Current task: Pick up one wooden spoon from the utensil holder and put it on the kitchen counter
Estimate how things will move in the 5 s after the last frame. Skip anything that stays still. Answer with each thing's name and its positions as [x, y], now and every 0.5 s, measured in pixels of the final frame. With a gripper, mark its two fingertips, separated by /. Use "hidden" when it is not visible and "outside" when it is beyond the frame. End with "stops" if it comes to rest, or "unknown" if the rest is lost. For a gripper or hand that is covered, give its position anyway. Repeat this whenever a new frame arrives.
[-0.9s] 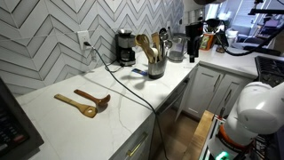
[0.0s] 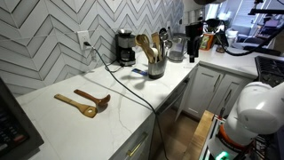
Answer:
gripper: [196, 58]/[192, 63] [196, 58]/[192, 63] [196, 58]/[192, 63] [196, 58]/[192, 63] [196, 57]/[192, 63] [182, 58]/[175, 62] [167, 53]/[157, 57] [163, 50]/[153, 55] [158, 49]/[149, 55] [153, 52]/[149, 54] [153, 48]/[152, 48]

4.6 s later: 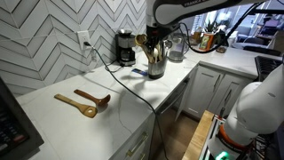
light wooden spoon: [149, 53] [151, 51] [153, 49] [155, 47] [154, 42] [149, 37] [138, 53] [132, 65] [130, 72] [131, 73] [132, 75]
gripper: [152, 52]/[150, 54] [154, 46]/[153, 47] [156, 39]/[155, 39] [159, 31]/[158, 32] [159, 26]/[158, 27] [155, 23]/[154, 24] [145, 41]/[144, 42] [140, 55]/[139, 55] [144, 67]/[143, 68] [145, 71]/[145, 71] [146, 76]/[144, 76]

